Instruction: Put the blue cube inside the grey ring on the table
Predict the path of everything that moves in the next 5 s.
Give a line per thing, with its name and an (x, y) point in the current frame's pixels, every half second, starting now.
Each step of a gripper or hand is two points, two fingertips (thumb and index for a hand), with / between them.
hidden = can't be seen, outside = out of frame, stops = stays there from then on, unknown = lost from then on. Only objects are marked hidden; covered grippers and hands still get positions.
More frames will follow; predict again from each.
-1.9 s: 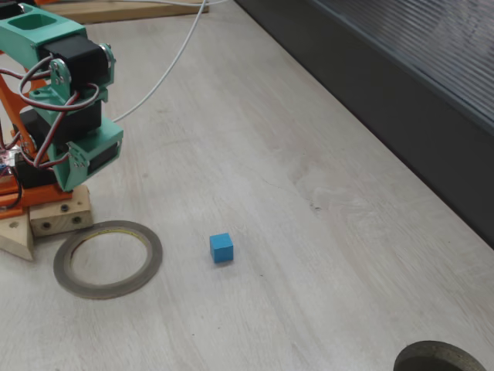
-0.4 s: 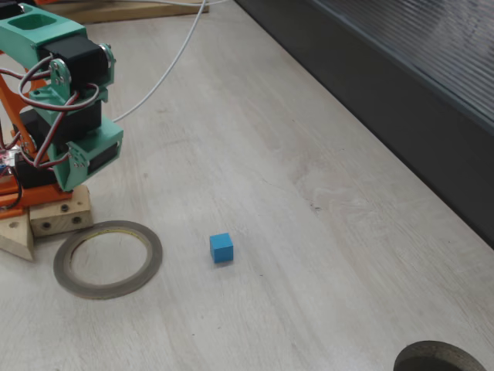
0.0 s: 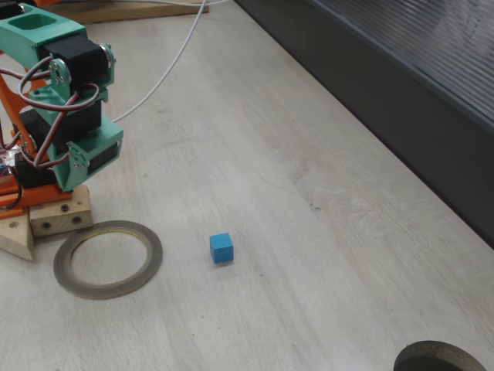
gripper: (79, 189)/(79, 189) (84, 196)/(84, 196) (124, 220)/(124, 220) (155, 211)/(155, 211) (201, 231)/(201, 231) (231, 237)/(231, 237) (231, 237)/(231, 237) (215, 232)/(215, 232) (206, 247)/(206, 247) stops

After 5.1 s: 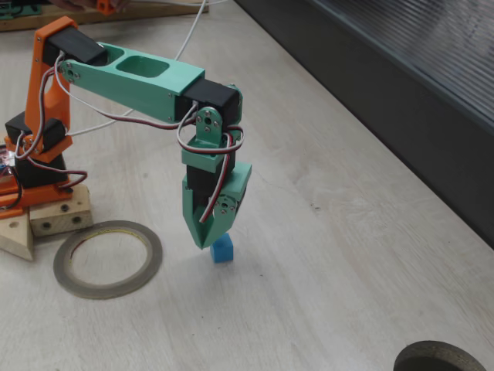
blue cube: (222, 248) (222, 248) (222, 248) (222, 248) (222, 248) (222, 248) (221, 248) (221, 248) (216, 247) (208, 245) (206, 245)
human hand on the left: (86, 2)/(96, 6) (89, 1)/(98, 3) (94, 1)/(104, 4) (99, 2)/(109, 6) (103, 4)/(110, 10) (109, 13)/(118, 23) (113, 20)/(125, 33) (118, 21)/(131, 35) (120, 23)/(134, 37) (121, 25)/(134, 40) (117, 21)/(129, 35)
human hand on the right: (110, 2)/(116, 6) (112, 2)/(118, 8) (118, 2)/(126, 8) (123, 4)/(132, 12) (124, 7)/(135, 17) (122, 10)/(132, 21) (120, 14)/(130, 26) (120, 12)/(129, 24) (120, 12)/(129, 24) (121, 14)/(130, 26) (119, 10)/(127, 21)
gripper: (207, 246)/(206, 247) (193, 240)/(188, 247) (182, 231)/(151, 277) (182, 230)/(147, 282) (182, 230)/(148, 282) (200, 241)/(167, 294) (192, 242)/(159, 295) (191, 243)/(158, 295) (190, 246)/(170, 277) (184, 251)/(165, 281) (183, 252)/(164, 282)

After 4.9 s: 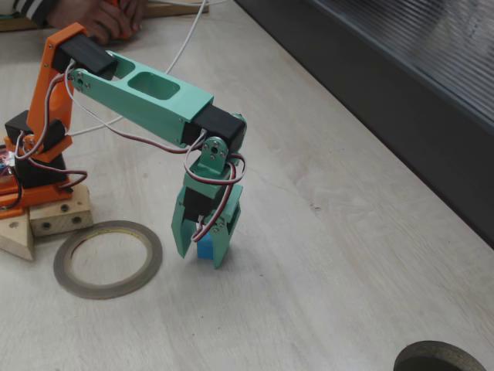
blue cube: (208, 245) (198, 243) (202, 230) (186, 205) (159, 192) hidden hidden hidden hidden hidden hidden
human hand on the left: (117, 22)/(130, 36) (113, 18)/(125, 32) (107, 3)/(118, 10) outside outside outside outside outside outside outside outside
human hand on the right: (120, 10)/(127, 22) (117, 8)/(123, 19) (118, 2)/(124, 6) outside outside outside outside (54, 9)/(63, 19) (59, 12)/(66, 22) (59, 14)/(67, 26) (59, 16)/(66, 29)
gripper: (183, 252)/(164, 282) (184, 252)/(173, 269) (190, 247)/(180, 263) (201, 228)/(190, 244) (140, 218)/(120, 232) (88, 240)/(59, 251) (81, 236)/(55, 246) (82, 248)/(57, 257) (83, 251)/(59, 261) (97, 251)/(75, 262) (93, 247)/(71, 258)

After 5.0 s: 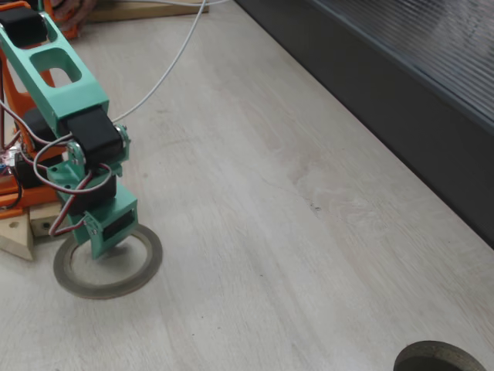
human hand on the right: (59, 16)/(66, 29) (60, 18)/(68, 31) (62, 12)/(66, 33) (61, 14)/(66, 34) (60, 16)/(66, 34) (56, 11)/(63, 24) (53, 4)/(61, 11) (52, 2)/(62, 7) outside outside outside
gripper: (93, 247)/(71, 258) (101, 260)/(79, 272) (101, 260)/(79, 272) (101, 260)/(79, 272) (100, 260)/(56, 284) (99, 258)/(45, 287) (95, 231)/(37, 260) (87, 214)/(28, 242) (87, 215)/(51, 233) (87, 215)/(86, 215) (87, 214)/(85, 215)

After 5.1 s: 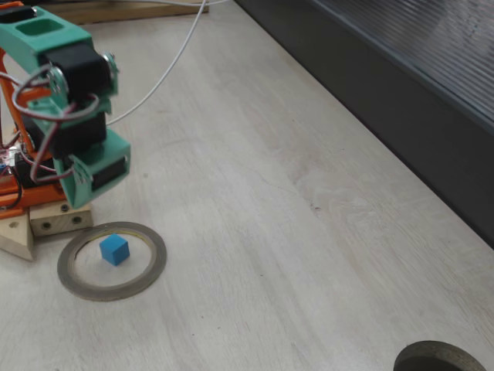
gripper: (88, 211)/(86, 212) (74, 199)/(72, 200) stops

